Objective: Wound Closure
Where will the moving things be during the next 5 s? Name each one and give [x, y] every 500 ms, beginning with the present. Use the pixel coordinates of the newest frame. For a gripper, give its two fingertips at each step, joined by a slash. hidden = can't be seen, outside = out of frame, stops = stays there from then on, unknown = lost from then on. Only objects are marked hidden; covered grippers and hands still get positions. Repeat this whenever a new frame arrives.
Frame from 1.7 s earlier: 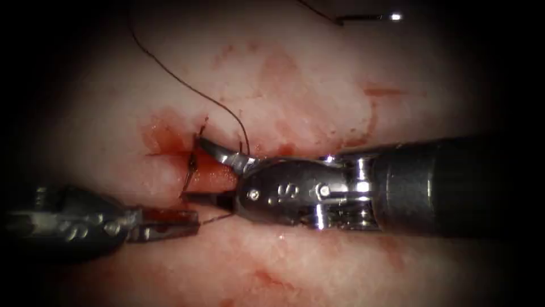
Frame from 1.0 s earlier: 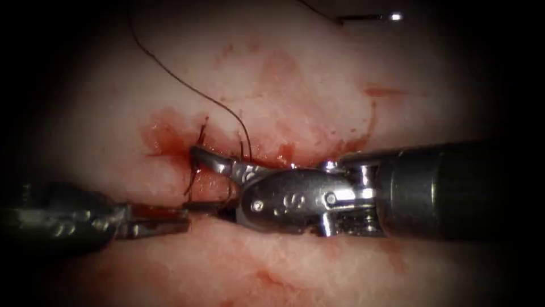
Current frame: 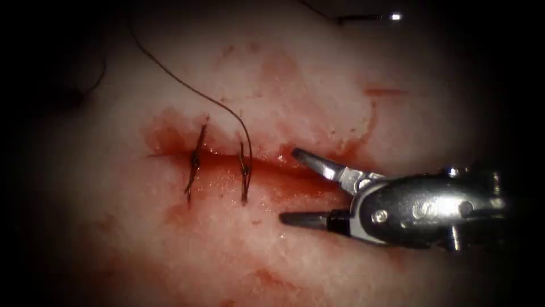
curved suture needle: [368, 18] [368, 18] [368, 18] [368, 18] [368, 18] [368, 18] [368, 18] [366, 18] [366, 17] [325, 45] [262, 87]
long dark suture thread: [179, 77] [179, 77] [179, 77] [179, 77] [179, 77] [179, 77] [179, 77] [192, 107] [200, 119] [158, 113] [140, 98]
left gripper: [81, 92]/[83, 102] [122, 84]/[128, 123] [163, 76]/[172, 143] [204, 68]/[216, 164] [235, 65]/[242, 134] [222, 72]/[220, 130] [234, 84]/[232, 116] [227, 127]/[226, 136] [183, 232]/[182, 245] [91, 257]/[91, 268] outside
right gripper: [294, 152]/[280, 218] [312, 147]/[298, 213] [330, 143]/[315, 208] [347, 138]/[333, 203] [358, 137]/[343, 203] [356, 140]/[341, 206] [346, 143]/[331, 208] [354, 141]/[339, 206] [360, 140]/[345, 206] [372, 137]/[356, 201] [373, 137]/[357, 201]

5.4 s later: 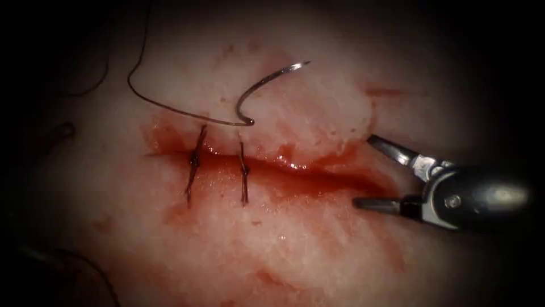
curved suture needle: [262, 86] [262, 84] [259, 90] [259, 90] [259, 90] [255, 82] [254, 76] [256, 74] [255, 74] [256, 74] [253, 71]
long dark suture thread: [139, 98] [175, 145] [141, 158] [139, 158] [138, 158] [136, 154] [135, 152] [135, 152] [135, 152] [135, 153] [139, 172]
left gripper: [72, 129]/[70, 271] [203, 67]/[217, 203] [152, 154]/[109, 293] [208, 80]/[197, 197] [239, 57]/[253, 158] [240, 78]/[250, 147] [246, 86]/[253, 149] [263, 66]/[271, 137] [284, 17]/[297, 82] [275, 42]/[284, 90] [288, 30]/[293, 65]
right gripper: [369, 139]/[353, 203] [363, 142]/[347, 206] [352, 148]/[336, 211] [350, 149]/[334, 211] [350, 149]/[334, 211] [349, 151]/[333, 212] [345, 152]/[330, 214] [344, 152]/[330, 214] [344, 153]/[330, 215] [344, 153]/[330, 215] [327, 138]/[311, 193]

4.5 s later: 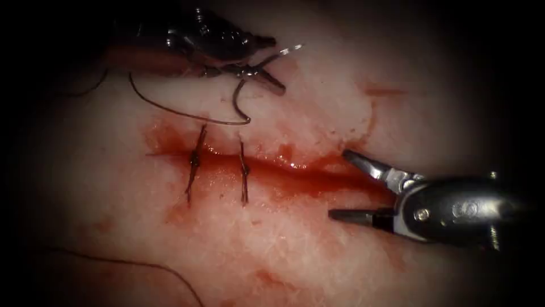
curved suture needle: [256, 74] [253, 71] [249, 68] [242, 75] [234, 82] [232, 87] [265, 88] [300, 95] [311, 81] [306, 86] [304, 92]
long dark suture thread: [135, 153] [139, 172] [143, 190] [141, 217] [141, 218] [142, 219] [174, 178] [159, 166] [160, 162] [261, 68] [321, 14]
left gripper: [275, 42]/[284, 90] [288, 30]/[293, 65] [301, 18]/[303, 41] [303, 13]/[305, 32] [298, 16]/[299, 37] [299, 21]/[300, 44] [291, 27]/[273, 100] [246, 37]/[217, 152] [239, 62]/[230, 153] [253, 75]/[263, 157] [271, 91]/[290, 167]
right gripper: [344, 153]/[330, 215] [327, 138]/[311, 193] [310, 122]/[292, 171] [269, 104]/[255, 143] [232, 102]/[220, 139] [210, 106]/[203, 132] [237, 104]/[235, 114] [300, 92]/[296, 105] [348, 44]/[341, 55] [335, 35]/[328, 48] [328, 33]/[320, 47]

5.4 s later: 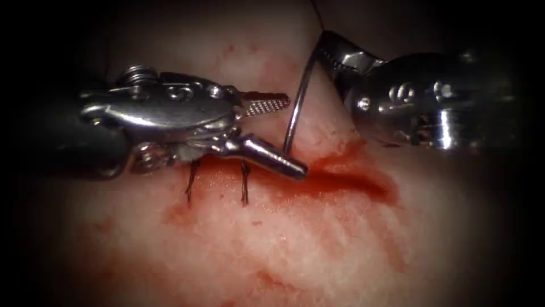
curved suture needle: [301, 96] [286, 67] [270, 59] [260, 56] [272, 73] [284, 90] [291, 106] [280, 117] [287, 129] [276, 143] [262, 162]
long dark suture thread: [317, 14] [324, 7] hidden hidden hidden hidden [272, 138] [376, 155] [398, 165] [407, 178] [412, 196]
left gripper: [289, 101]/[306, 172] [278, 114]/[282, 132] [264, 113]/[267, 131] [254, 114]/[255, 132] [253, 126]/[255, 142] [252, 137]/[256, 152] [251, 147]/[256, 160] [247, 137]/[256, 171] [230, 105]/[262, 215] [241, 120]/[252, 219] [254, 133]/[248, 221]
right gripper: [326, 34]/[318, 49] [323, 16]/[312, 32] [327, 41]/[298, 81] [329, 62]/[286, 120] [322, 67]/[278, 118] [314, 73]/[270, 116] [299, 79]/[262, 111] [264, 89]/[257, 101] [276, 101]/[270, 114] [271, 114]/[267, 132] [262, 134]/[261, 156]

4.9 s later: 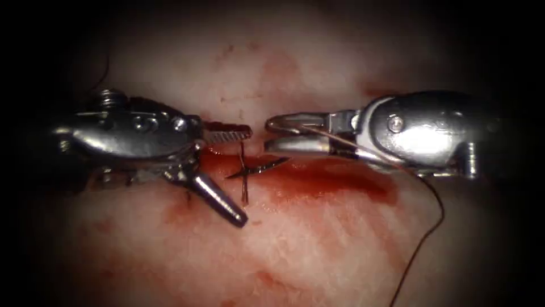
curved suture needle: [267, 153] [243, 192] [238, 210] [241, 199] [251, 158] [258, 130] [258, 132] [257, 135] [284, 135] [317, 133] [311, 121]
long dark suture thread: [413, 189] [407, 218] [400, 232] [403, 227] [417, 189] [422, 171] [417, 176] [426, 176] [440, 161] [445, 140] [452, 138]
left gripper: [250, 132]/[244, 222] [265, 145]/[260, 224] [262, 185]/[260, 240] [264, 193]/[264, 207] [273, 156]/[272, 167] [281, 132]/[279, 142] [283, 137]/[283, 149] [283, 141]/[285, 156] [264, 118]/[270, 168] [247, 108]/[256, 201] [271, 148]/[279, 229]
right gripper: [267, 125]/[265, 146] [248, 169]/[250, 194] [240, 195]/[247, 219] [244, 181]/[248, 212] [268, 110]/[255, 173] [278, 63]/[249, 142] [275, 56]/[240, 122] [270, 62]/[244, 104] [279, 80]/[269, 103] [303, 85]/[298, 107] [298, 75]/[292, 96]

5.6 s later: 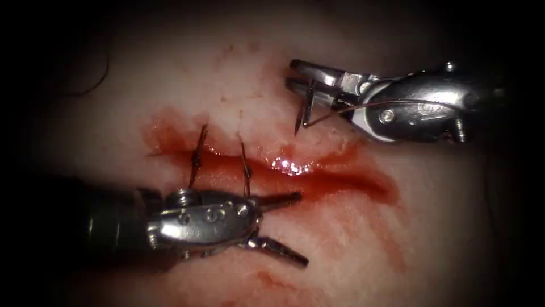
curved suture needle: [304, 106] [297, 114] [290, 123] [287, 134] [288, 146] [288, 159] [298, 160] [313, 139] [303, 116] [301, 105] [298, 93]
long dark suture thread: [460, 136] [449, 147] [439, 158] [433, 166] [430, 173] [427, 181] [434, 177] [447, 162] [443, 141] [441, 118] [439, 95]
left gripper: [301, 197]/[307, 263] [299, 199]/[305, 263] [298, 201]/[303, 262] [297, 202]/[301, 261] [296, 202]/[300, 260] [295, 203]/[299, 259] [294, 202]/[297, 258] [293, 201]/[297, 252] stops
right gripper: [291, 64]/[286, 83] [283, 74]/[279, 92] [276, 84]/[271, 101] [273, 97]/[269, 114] [273, 113]/[269, 129] [274, 128]/[270, 145] [284, 130]/[279, 147] [292, 108]/[287, 125] [284, 89]/[280, 105] [283, 77]/[279, 91] [282, 65]/[277, 78]

